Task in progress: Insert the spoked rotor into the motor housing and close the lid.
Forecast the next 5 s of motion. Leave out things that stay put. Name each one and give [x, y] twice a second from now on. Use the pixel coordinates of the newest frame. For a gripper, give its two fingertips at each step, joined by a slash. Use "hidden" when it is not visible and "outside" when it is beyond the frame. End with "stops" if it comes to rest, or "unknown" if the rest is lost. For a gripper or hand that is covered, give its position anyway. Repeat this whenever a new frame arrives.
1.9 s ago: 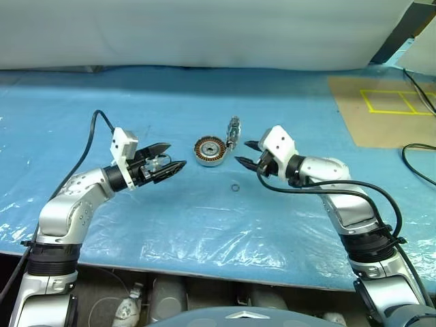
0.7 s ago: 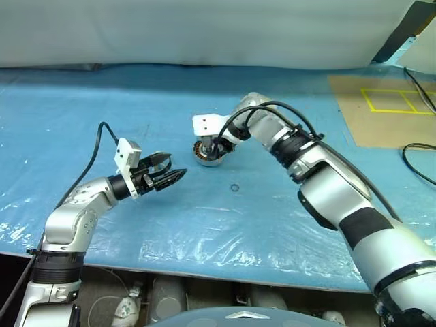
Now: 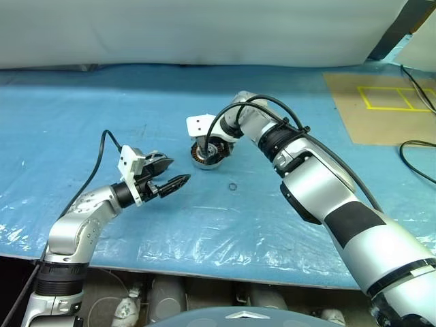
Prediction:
motor housing with copper coils: [207, 153] [206, 153] [205, 153] [205, 153] [206, 154] [206, 168] [204, 177] [202, 181] stops
round motor lid: hidden hidden hidden hidden [229, 131] [221, 136] [212, 142] [205, 146] stops
left gripper: [174, 159]/[191, 175] [176, 161]/[193, 176] [178, 163]/[195, 177] [180, 164]/[197, 178] [180, 164]/[197, 178] [180, 161]/[196, 176] [174, 159]/[192, 173] [172, 159]/[189, 172] [173, 161]/[190, 175] [174, 160]/[190, 175] [178, 167]/[191, 187]
right gripper: [200, 145]/[206, 164] [202, 146]/[207, 167] [202, 147]/[208, 171] [202, 152]/[208, 171] [205, 155]/[209, 168] [207, 167]/[216, 175] [207, 175]/[218, 180] [204, 173]/[219, 179] [214, 158]/[226, 173] [242, 155]/[235, 177] [244, 169]/[234, 187]

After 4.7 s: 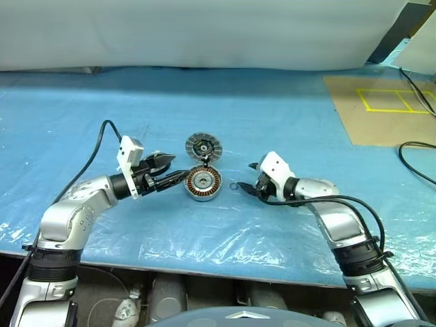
small black washer: [234, 186] [234, 186] [234, 186] [232, 184] [218, 174] [203, 176] stops
left gripper: [176, 156]/[191, 171] [180, 174]/[191, 197] [182, 176]/[193, 200] [181, 178]/[192, 202] [179, 178]/[191, 202] stops
right gripper: [248, 165]/[236, 183] [241, 172]/[232, 190] [232, 181]/[227, 193] [231, 181]/[229, 189] [215, 169]/[214, 178] [202, 172]/[200, 180] [201, 174]/[199, 182] [202, 175]/[200, 183] [202, 167]/[197, 186] [205, 169]/[202, 179] [205, 171]/[204, 174]

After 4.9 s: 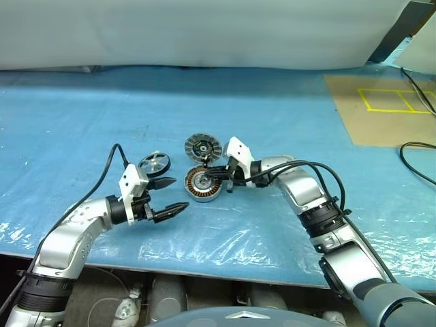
left gripper: [176, 180]/[189, 203] [177, 178]/[190, 202] [176, 178]/[190, 201] [177, 176]/[190, 199] [177, 176]/[190, 199] [177, 176]/[190, 199] [181, 179]/[193, 202] [180, 181]/[193, 203] [180, 181]/[194, 203] [181, 179]/[195, 201] [183, 177]/[197, 199]
right gripper: [205, 171]/[204, 174] [202, 170]/[202, 174] [206, 170]/[206, 174] [197, 170]/[196, 172] [193, 169]/[192, 172] [194, 171]/[193, 174] [195, 177]/[196, 180] [196, 179]/[198, 181] [197, 179]/[199, 181] [201, 178]/[203, 180] [203, 172]/[205, 174]

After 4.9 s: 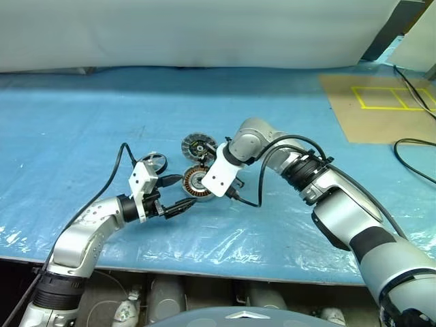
round motor lid: [199, 148] [203, 147] [201, 148] [200, 148] [198, 149] [200, 149] [206, 149] [208, 149] stops
left gripper: [183, 176]/[198, 198] [181, 179]/[196, 200] [179, 179]/[194, 201] [177, 179]/[191, 201] [176, 178]/[190, 200] [162, 162]/[178, 180] [144, 127]/[155, 148] [156, 143]/[159, 158] [161, 153]/[158, 166] [160, 156]/[158, 169] [162, 157]/[160, 170]
right gripper: [205, 176]/[206, 178] [197, 156]/[197, 159] [193, 158]/[192, 161] [188, 161]/[188, 164] [187, 169]/[187, 172] [193, 166]/[193, 168] [211, 163]/[211, 166] [222, 169]/[221, 172] [231, 174]/[230, 177] [235, 175]/[234, 178] [235, 173]/[235, 175]

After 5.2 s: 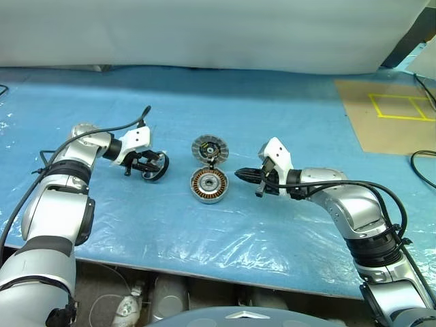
motor housing with copper coils: [209, 185] [209, 185] [208, 185] [208, 185] [208, 185] [208, 185] [207, 184] [204, 184] [201, 184] stops
round motor lid: [211, 149] [211, 149] [208, 149] [208, 149] [208, 149] [208, 149] [208, 148] [204, 148] [200, 148] stops
spoked rotor: [155, 166] [179, 165] [202, 170] [204, 175] [205, 176] [208, 179] [207, 178] [205, 178] [206, 177] [203, 177] [199, 177]
left gripper: [162, 157]/[161, 170] [181, 157]/[180, 166] [203, 160]/[201, 170] [204, 164]/[203, 177] [205, 163]/[204, 177] [204, 162]/[201, 176] [190, 171]/[192, 188] [188, 174]/[193, 190] [183, 179]/[189, 196] stops
right gripper: [235, 172]/[234, 174] [235, 169]/[235, 172] [234, 167]/[234, 170] [238, 169]/[238, 172] [237, 169]/[237, 172] [231, 168]/[231, 171] [213, 162]/[216, 169] [203, 159]/[220, 178] [202, 166]/[218, 178] [202, 169]/[213, 177] [200, 171]/[207, 176]

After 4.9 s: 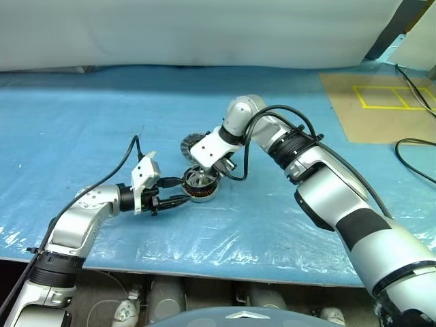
round motor lid: [199, 148] [199, 148] [199, 148] [199, 148] [199, 148] [199, 148] [200, 148] [200, 148] [203, 149] [207, 149] [208, 163]
spoked rotor: [201, 176] [193, 180] [198, 181] [198, 178] [199, 179] [200, 180] [201, 181] [201, 181] [204, 181] [206, 181] [208, 182]
left gripper: [185, 181]/[191, 197] [177, 178]/[185, 194] [178, 178]/[185, 194] [179, 179]/[185, 195] [179, 180]/[185, 195] [179, 180]/[186, 196] [180, 178]/[187, 193] [181, 176]/[188, 191] [178, 157]/[188, 169] [168, 110]/[180, 113] [185, 134]/[193, 138]
right gripper: [202, 171]/[208, 176] [196, 172]/[202, 177] [198, 174]/[204, 179] [198, 172]/[204, 176] [201, 174]/[207, 178] [199, 167]/[203, 172] [190, 158]/[191, 161] [191, 167]/[192, 170] [196, 174]/[196, 177] [207, 166]/[207, 168] [219, 169]/[219, 172]

